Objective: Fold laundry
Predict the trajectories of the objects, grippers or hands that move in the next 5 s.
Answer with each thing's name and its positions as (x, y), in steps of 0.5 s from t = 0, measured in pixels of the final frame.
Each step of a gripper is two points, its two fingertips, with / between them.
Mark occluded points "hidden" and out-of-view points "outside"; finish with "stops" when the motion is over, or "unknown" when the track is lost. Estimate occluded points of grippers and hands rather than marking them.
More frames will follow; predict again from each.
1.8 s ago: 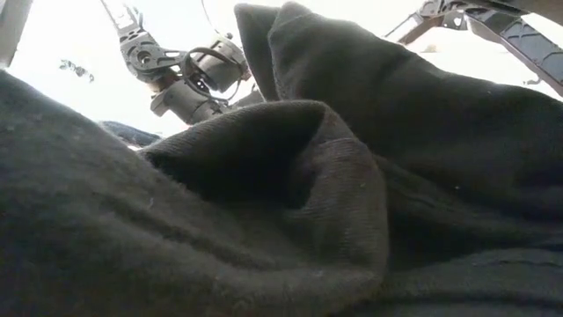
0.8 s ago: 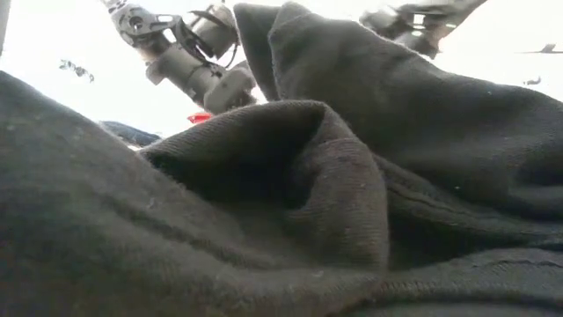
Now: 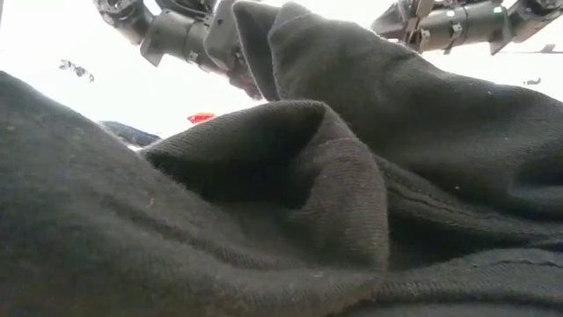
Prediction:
robot's left gripper: (311, 90)/(311, 81) (286, 120)/(288, 115) (268, 145)/(273, 138) (263, 146)/(271, 139) (260, 146)/(269, 138) (260, 136)/(269, 128) (268, 185)/(281, 176) (275, 193)/(291, 184) (272, 197)/(286, 190) (272, 200)/(281, 196) (279, 184)/(279, 184)
robot's right gripper: (347, 39)/(346, 58) (339, 61)/(339, 76) (324, 131)/(325, 137) (353, 133)/(352, 138) (362, 128)/(360, 134) (361, 132)/(359, 138) (361, 134)/(360, 141) (362, 135)/(361, 142) (360, 128)/(359, 135) (360, 121)/(358, 129) (360, 131)/(360, 139)

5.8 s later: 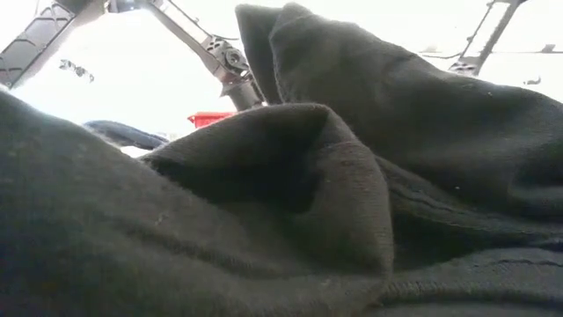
robot's left gripper: (284, 175)/(284, 175) (278, 177)/(278, 177) (276, 177)/(276, 177) (274, 178)/(274, 178) (272, 145)/(272, 145) (282, 109)/(282, 109) (253, 114)/(253, 114) (224, 140)/(224, 140) (222, 172)/(199, 169) (183, 86)/(123, 65) (68, 63)/outside
robot's right gripper: (348, 181)/(359, 188) (336, 190)/(347, 195) (337, 200)/(347, 203) (337, 192)/(338, 193) (333, 140)/(333, 140) (347, 106)/(347, 107) (371, 106)/(371, 106) (405, 177)/(401, 179) (438, 162)/(426, 176) (457, 85)/(427, 115) (523, 76)/(425, 94)

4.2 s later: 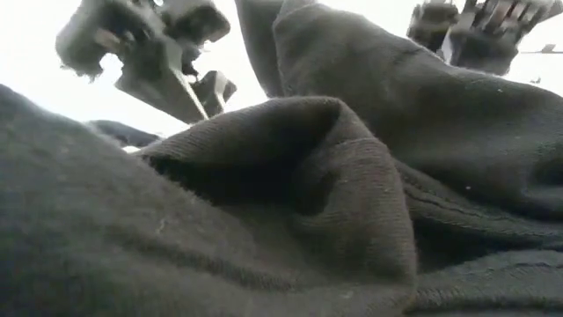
robot's left gripper: (227, 140)/(200, 132) (145, 80)/(63, 65) (73, 144)/outside (5, 218)/outside (1, 207)/outside (193, 109)/(184, 112) (196, 78)/(24, 93) (8, 112)/outside (3, 199)/outside outside outside
robot's right gripper: (433, 120)/(423, 140) (463, 65)/(418, 94) (510, 63)/(408, 75) outside/(467, 23) outside outside outside outside/(510, 91) outside/(505, 85) outside/(502, 66) outside/(545, 87)

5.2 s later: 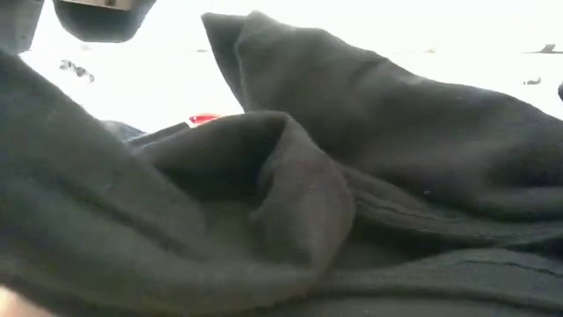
black garment: (286, 194) (283, 190) (285, 192) (293, 182) (323, 135) (347, 113) (371, 122) (395, 138) (404, 144) (402, 143) (395, 144)
robot's left gripper: (21, 159)/(20, 159) (71, 167)/(71, 167) (61, 173)/(61, 173) (62, 170)/(62, 170) (67, 78)/(67, 78) outside outside (290, 60)/(290, 60) (295, 105)/(295, 105) (312, 94)/(312, 94) (332, 87)/(332, 87)
robot's right gripper: outside/(561, 106) outside/(475, 195) outside/(501, 196) outside/(533, 244) outside outside outside outside (442, 62)/(442, 64) (438, 81)/(438, 82) (381, 72)/(382, 73)

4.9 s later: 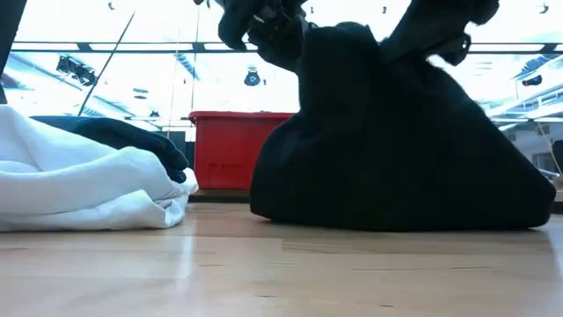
black garment: (393, 143) (405, 150) (408, 151) (401, 151) (398, 153) (403, 157) (405, 160) (409, 164) (416, 169) (421, 171) (429, 174)
robot's left gripper: (332, 83)/(332, 83) (333, 95)/(333, 95) (335, 101)/(335, 101) (334, 101)/(334, 101) (336, 99)/(336, 99) (333, 101)/(333, 101) (335, 110)/(335, 110) (347, 119)/(347, 119) (350, 139)/(351, 139) (352, 135)/(352, 136) (358, 130)/(359, 131)
robot's right gripper: (380, 68)/(380, 70) (412, 88)/(412, 89) (412, 98)/(413, 98) (387, 86)/(388, 88) (398, 100)/(399, 101) (408, 115)/(409, 116) (416, 126)/(418, 126) (430, 134)/(432, 134) (449, 140)/(452, 140) (468, 145)/(471, 145) (476, 146)/(483, 146)

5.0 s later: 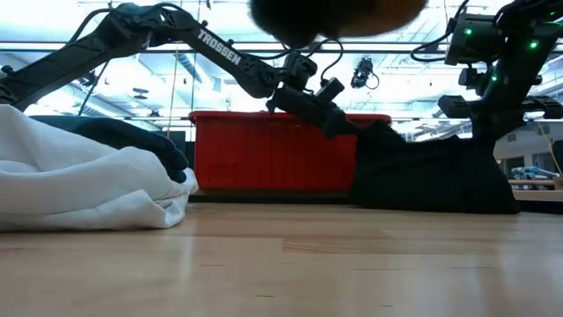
black garment: (429, 174) (437, 180) (442, 183) (435, 187) (402, 193) (367, 194) (361, 194) (355, 194) (351, 194) stops
robot's left gripper: (358, 130)/(359, 131) (361, 116)/(365, 115) (378, 105)/(376, 102) (328, 100)/(330, 98) (279, 75)/(277, 73) (257, 111)/(254, 108) (281, 132)/(285, 127) (298, 167)/(300, 166) (296, 166)/(296, 167) (296, 165)/(295, 166) (309, 141)/(309, 140)
robot's right gripper: (476, 146)/(483, 146) (469, 145)/(494, 146) (420, 111)/(437, 114) (411, 170)/(426, 167) (367, 203)/(376, 208) (357, 195)/(351, 205) (355, 120)/(350, 129) (394, 215)/(387, 215) (393, 217)/(383, 217) (389, 211)/(378, 212) (390, 211)/(379, 212)

